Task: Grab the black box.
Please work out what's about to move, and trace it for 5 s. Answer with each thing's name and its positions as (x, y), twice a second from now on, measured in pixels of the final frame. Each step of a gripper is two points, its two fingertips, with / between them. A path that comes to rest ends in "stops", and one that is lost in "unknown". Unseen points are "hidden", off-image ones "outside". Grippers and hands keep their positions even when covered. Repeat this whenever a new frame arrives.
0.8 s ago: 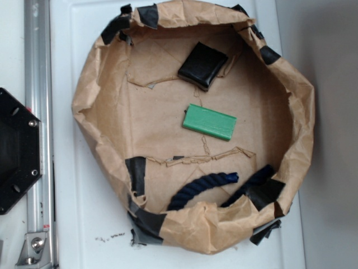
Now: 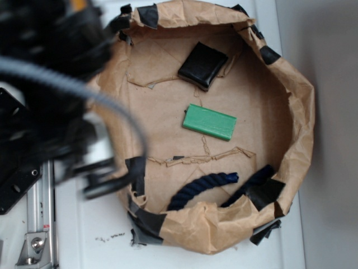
black box: (202, 66) (202, 66) (202, 66) (202, 66) (203, 65) (203, 64) (203, 62) (195, 72) (181, 89) stops
robot gripper: (36, 115)/(70, 143) (116, 80)/(148, 103) (165, 58)/(195, 79) (170, 56)/(197, 77) (178, 54)/(203, 75) (190, 51)/(215, 72) (201, 49)/(227, 69) (189, 54)/(215, 74) (162, 65)/(187, 83) (161, 64)/(187, 81) (162, 71)/(192, 90)

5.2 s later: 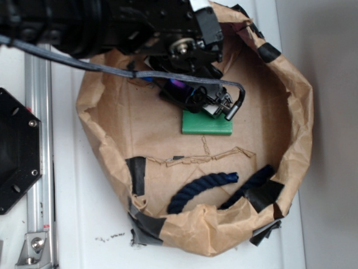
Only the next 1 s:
black box: (181, 89) (182, 94) (180, 96)

